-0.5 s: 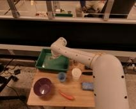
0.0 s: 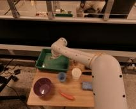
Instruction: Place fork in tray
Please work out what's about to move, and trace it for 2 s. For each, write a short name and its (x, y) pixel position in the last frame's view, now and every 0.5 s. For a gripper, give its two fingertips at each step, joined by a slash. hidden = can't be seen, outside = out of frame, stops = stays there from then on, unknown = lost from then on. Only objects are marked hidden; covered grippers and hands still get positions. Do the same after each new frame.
dark fork: (52, 58) (52, 58) (51, 58) (52, 60) (55, 63)
robot's right gripper: (53, 57)/(53, 57) (53, 57)/(53, 57) (54, 59)/(52, 55) (55, 62)/(51, 51) (55, 63)/(51, 52)

